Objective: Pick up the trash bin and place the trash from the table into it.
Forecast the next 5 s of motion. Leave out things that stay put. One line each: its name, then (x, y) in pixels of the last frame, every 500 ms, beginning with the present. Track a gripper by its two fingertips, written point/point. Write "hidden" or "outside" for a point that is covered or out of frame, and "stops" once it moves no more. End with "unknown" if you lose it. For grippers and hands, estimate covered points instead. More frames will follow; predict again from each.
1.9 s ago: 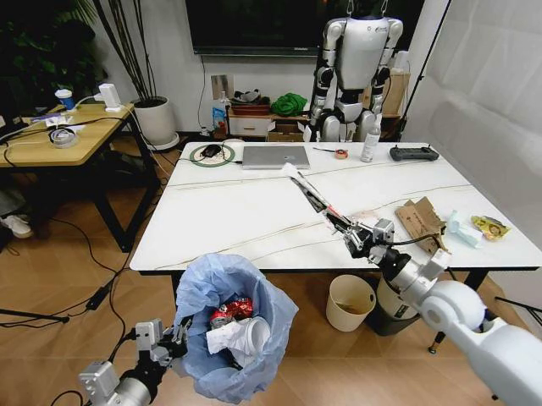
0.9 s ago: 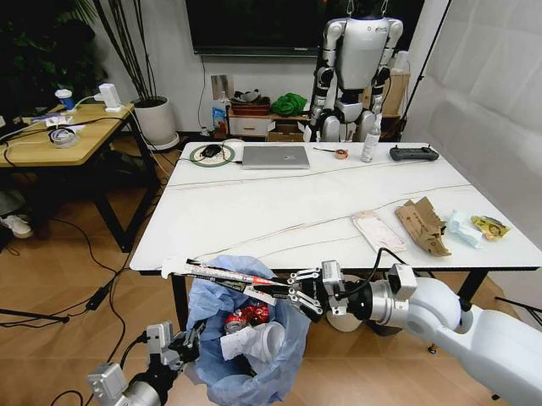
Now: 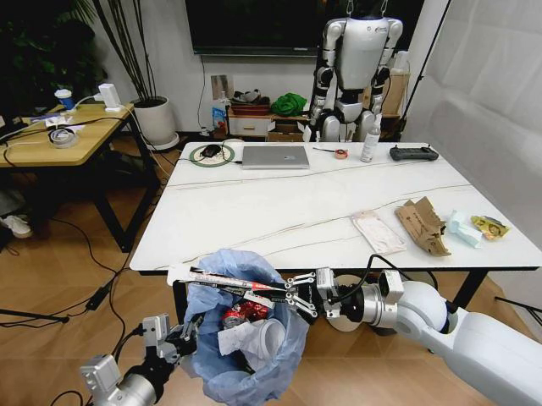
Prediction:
trash bin with blue liner: (245, 327) (245, 326) (243, 328) (241, 325) (241, 324) (241, 323) stops
long black, white and red package: (227, 283) (235, 321) (237, 336) (235, 332) (235, 331) stops
clear pinkish plastic package: (379, 232) (379, 232) (379, 232) (379, 232) (379, 232) (379, 232) (379, 232) (378, 231) (377, 231) (375, 231) (342, 218)
crushed red can: (244, 314) (244, 311) (242, 314) (240, 310) (240, 309) (240, 307) stops
robot's right gripper: (259, 292)/(259, 292) (260, 286)/(257, 306) (287, 210)/(271, 239) (363, 192)/(335, 203) (383, 221)/(361, 245) (397, 222)/(377, 245) (399, 222)/(379, 245) (400, 222)/(381, 242) (391, 230)/(385, 238) (388, 236)/(388, 236) (367, 211)/(367, 211)

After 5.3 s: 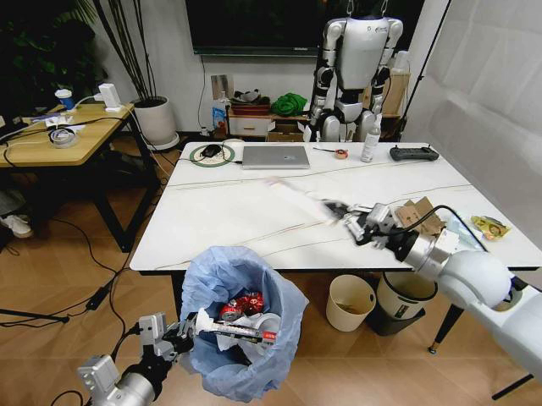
trash bin with blue liner: (242, 322) (243, 323) (244, 323) (243, 324) (243, 325) (246, 324) (247, 325) (252, 328) (255, 332) stops
long black, white and red package: (235, 330) (238, 329) (239, 329) (238, 330) (237, 331) (238, 331) (239, 332) (242, 336) (246, 339) stops
clear pinkish plastic package: (302, 200) (253, 249) (226, 284) (230, 301) (235, 318) (238, 321) (240, 323) (244, 328) (247, 332) stops
light blue face mask: (464, 229) (464, 229) (464, 229) (464, 229) (464, 229) (464, 229) (464, 229) (464, 229) (451, 230) (429, 230) (407, 229)
torn brown cardboard piece: (423, 226) (423, 226) (423, 226) (423, 226) (423, 226) (423, 226) (423, 226) (423, 226) (410, 227) (388, 226) (365, 226)
crushed red can: (242, 306) (244, 307) (245, 307) (245, 307) (245, 307) (247, 307) (248, 308) (251, 310) (255, 314) stops
robot's left gripper: (200, 307)/(200, 307) (203, 308)/(203, 308) (203, 305)/(203, 305) (203, 306)/(203, 306) (202, 307)/(202, 307) (203, 310)/(203, 310) (204, 306)/(204, 306) (208, 310)/(208, 310) (211, 313)/(211, 313) stops
robot's right gripper: (320, 207)/(320, 207) (269, 249)/(269, 249) (258, 285)/(258, 286) (260, 291)/(259, 294) (264, 282)/(256, 311) (333, 177)/(305, 201) (430, 195)/(399, 204) (457, 264)/(425, 268) (456, 274)/(424, 279) (452, 275)/(420, 280) (451, 273)/(420, 278)

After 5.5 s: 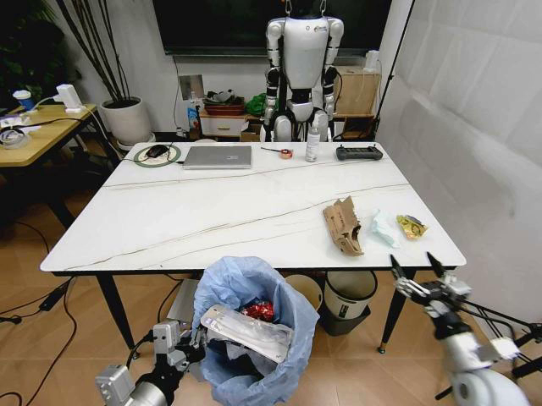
trash bin with blue liner: (253, 333) (250, 332) (246, 331) (243, 330) (243, 329) (242, 327) (240, 325) (239, 325) (239, 325) (242, 325) (247, 328)
long black, white and red package: (245, 341) (241, 340) (238, 339) (235, 338) (235, 337) (234, 335) (232, 333) (231, 332) (232, 332) (233, 333) (238, 336)
clear pinkish plastic package: (246, 333) (243, 332) (239, 331) (236, 330) (236, 328) (234, 326) (233, 324) (232, 323) (233, 323) (235, 323) (239, 326)
light blue face mask: (384, 228) (385, 228) (386, 228) (386, 228) (386, 228) (386, 228) (387, 228) (386, 227) (382, 220) (374, 205) (352, 190)
crushed red can: (253, 316) (250, 315) (246, 314) (243, 314) (242, 312) (242, 311) (240, 309) (240, 308) (240, 308) (242, 309) (247, 311)
robot's left gripper: (210, 314)/(211, 314) (205, 317)/(205, 317) (200, 316)/(200, 316) (200, 315)/(201, 315) (200, 313)/(200, 313) (199, 313)/(199, 313) (196, 311)/(197, 311) (196, 311)/(196, 311) (196, 310)/(196, 310) (197, 310)/(197, 310) (201, 311)/(201, 311)
robot's right gripper: (429, 256)/(398, 260) (380, 241)/(352, 250) (383, 233)/(354, 242) (382, 236)/(353, 245) (391, 228)/(362, 235) (405, 226)/(377, 230) (400, 228)/(376, 232) (388, 231)/(379, 232) (379, 231)/(379, 231) (378, 222)/(378, 222) (367, 199)/(367, 199)

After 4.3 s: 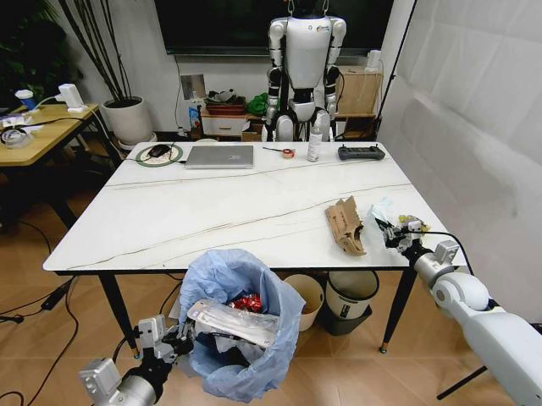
trash bin with blue liner: (240, 325) (244, 327) (251, 330) (255, 332) (257, 332) (257, 329) (257, 326) (256, 326) (249, 325) (239, 320) (236, 316)
long black, white and red package: (232, 332) (235, 335) (241, 338) (246, 340) (247, 339) (248, 335) (248, 332) (246, 332) (239, 331) (230, 326) (227, 323)
clear pinkish plastic package: (234, 322) (237, 325) (242, 328) (246, 331) (248, 330) (249, 326) (249, 322) (247, 322) (240, 321) (231, 317) (228, 313)
light blue face mask: (379, 215) (367, 191) (329, 188) (288, 230) (269, 255) (266, 268) (262, 281) (260, 291) (254, 294) (244, 290) (241, 287)
crushed red can: (240, 308) (245, 310) (252, 312) (256, 316) (259, 316) (261, 313) (263, 311) hidden hidden hidden hidden
robot's left gripper: (197, 310)/(197, 310) (199, 310)/(199, 310) (206, 312)/(206, 312) (212, 319)/(213, 319) (217, 317)/(217, 317) (219, 304)/(219, 304) (217, 305)/(218, 305) (214, 307)/(214, 307) (206, 309)/(206, 309) (197, 309)/(197, 309) (194, 304)/(194, 304)
robot's right gripper: (378, 225)/(378, 225) (377, 213)/(377, 213) (343, 196)/(343, 197) (297, 249)/(297, 249) (266, 280)/(266, 280) (266, 282)/(266, 283) (264, 286)/(264, 289) (270, 275)/(264, 303) (304, 211)/(286, 242) (348, 189)/(319, 200) (367, 222)/(337, 226)

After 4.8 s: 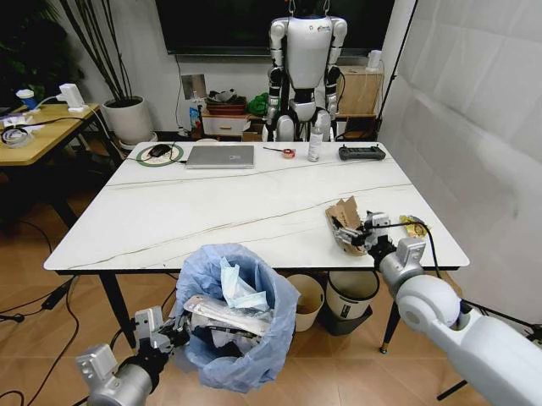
trash bin with blue liner: (236, 317) (235, 314) (235, 314) (235, 313) (235, 312) (236, 313) (238, 316) (236, 315) (237, 319) (243, 330) (242, 336)
long black, white and red package: (228, 324) (227, 321) (227, 321) (227, 321) (227, 320) (226, 320) (228, 323) (227, 322) (229, 325) (235, 335) (234, 340)
clear pinkish plastic package: (229, 315) (227, 311) (227, 311) (227, 311) (227, 310) (226, 310) (228, 313) (227, 312) (229, 315) (235, 326) (234, 330)
light blue face mask: (241, 288) (240, 284) (240, 284) (240, 284) (239, 283) (239, 283) (241, 286) (240, 285) (242, 289) (250, 301) (250, 307)
torn brown cardboard piece: (346, 226) (346, 226) (346, 224) (348, 223) (351, 221) (343, 201) (313, 167) (273, 209) (248, 244) (240, 241) (226, 261)
robot's left gripper: (194, 306)/(194, 306) (193, 303)/(193, 303) (193, 302)/(193, 302) (194, 302)/(194, 302) (194, 301)/(194, 301) (195, 304)/(195, 303) (197, 307)/(197, 307) (193, 304)/(193, 304) (197, 304)/(198, 304) (204, 315)/(204, 315) (202, 321)/(202, 321)
robot's right gripper: (364, 210)/(334, 215) (364, 230)/(335, 233) (362, 236)/(335, 239) (354, 237)/(341, 238) (345, 236)/(345, 236) (342, 220)/(342, 220) (320, 187)/(320, 187) (285, 243)/(284, 243) (279, 277)/(279, 277) (272, 269)/(272, 269) (253, 302)/(253, 302)

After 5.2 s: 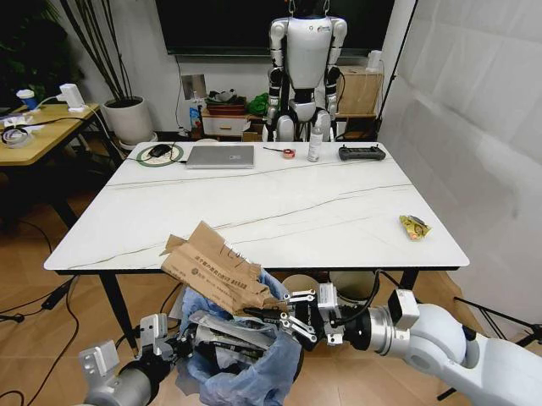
trash bin with blue liner: (240, 338) (234, 336) (229, 336) stops
light blue face mask: (247, 309) hidden hidden hidden (235, 303) stops
torn brown cardboard piece: (218, 274) (217, 280) (212, 290) (211, 297) (210, 307) (209, 309) stops
robot's left gripper: (199, 322)/(199, 322) (194, 323)/(195, 323) (191, 320)/(191, 320) (188, 318)/(188, 318) (187, 318)/(187, 318) (189, 318)/(189, 318) (190, 321)/(191, 321) (188, 321)/(189, 321) stops
robot's right gripper: (251, 309)/(251, 309) (247, 316)/(247, 316) (242, 329)/(242, 330) (245, 325)/(244, 329) (248, 310)/(242, 342) (260, 293)/(252, 341) (285, 233)/(266, 269) (377, 176)/(349, 184) (417, 205)/(388, 204) (433, 225)/(405, 223) (427, 227)/(408, 226)

